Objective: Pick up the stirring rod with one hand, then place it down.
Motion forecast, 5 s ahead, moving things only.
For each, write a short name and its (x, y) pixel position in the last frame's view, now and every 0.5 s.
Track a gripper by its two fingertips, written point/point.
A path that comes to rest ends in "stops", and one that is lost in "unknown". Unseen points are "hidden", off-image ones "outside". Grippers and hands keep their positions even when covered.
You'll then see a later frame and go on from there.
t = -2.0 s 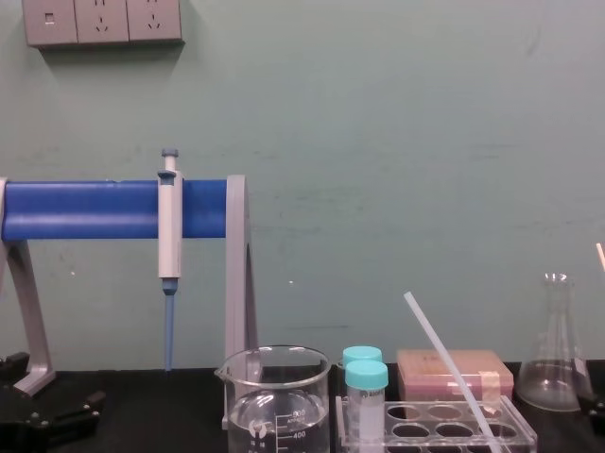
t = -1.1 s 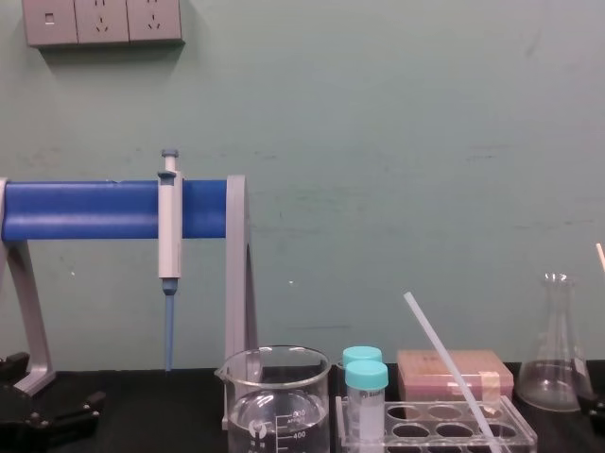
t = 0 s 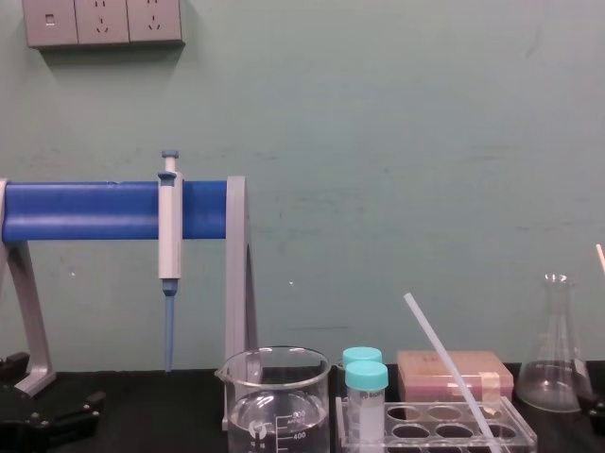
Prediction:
right black gripper: (582, 403)/(603, 372) (581, 385)/(603, 352) (535, 363)/(565, 328) (488, 342)/(525, 303) (448, 326)/(490, 287) (433, 334)/(472, 301) (418, 343)/(454, 315) (406, 349)/(440, 326) (407, 348)/(438, 326) (411, 344)/(431, 329) (420, 340)/(428, 334)

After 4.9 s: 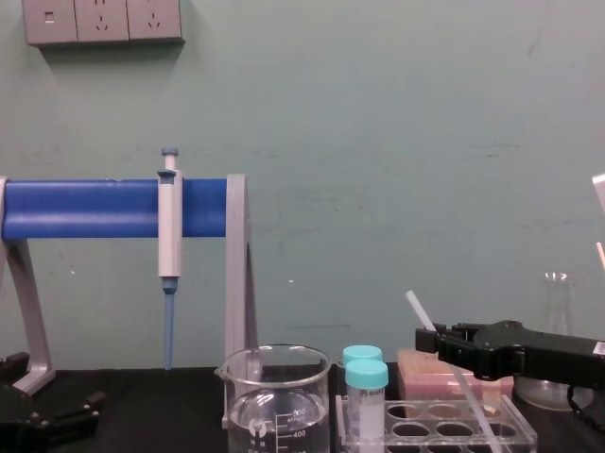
translucent white stirring rod: (463, 389) (465, 388) (473, 341) (480, 294) (491, 274) (502, 290) stops
right black gripper: (419, 341)/(428, 333) (423, 339)/(429, 335) (437, 287)/(444, 283) (450, 236)/(458, 231) (465, 213)/(475, 208) (479, 228)/(488, 223) (480, 233)/(489, 228) stops

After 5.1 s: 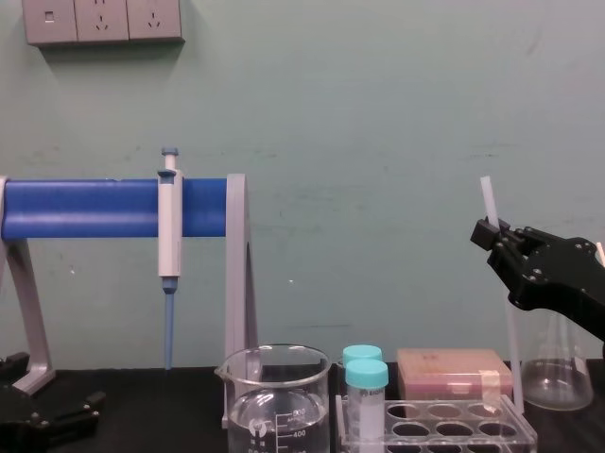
translucent white stirring rod: (503, 294) (503, 294) (503, 294) (503, 294) (499, 296) (489, 299) (481, 319) (474, 342) (467, 365) (467, 369) (466, 380)
right black gripper: (478, 233)/(488, 228) (478, 233)/(488, 228) (478, 233)/(488, 228) (478, 233)/(488, 228) (474, 235)/(484, 230) (463, 239)/(473, 233) (455, 258)/(464, 253) (447, 282)/(456, 277) (440, 305)/(448, 301) (438, 307)/(448, 301) (430, 307)/(449, 297)

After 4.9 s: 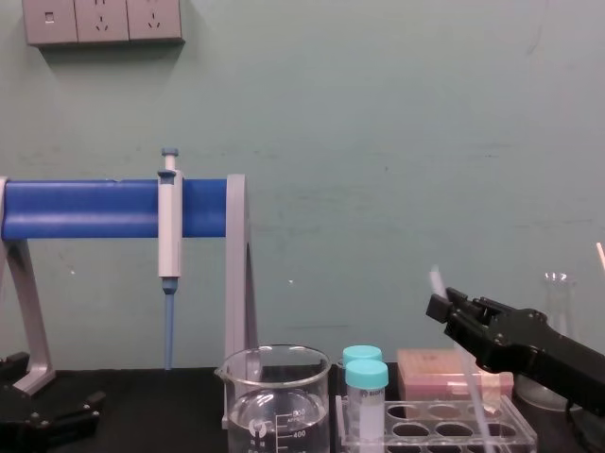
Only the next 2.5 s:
translucent white stirring rod: (467, 377) (461, 389) stops
right black gripper: (433, 306)/(448, 298) (420, 310)/(455, 293) (416, 313)/(461, 292) (485, 318)/(545, 309) (527, 324)/(595, 324) (527, 331)/(595, 333)

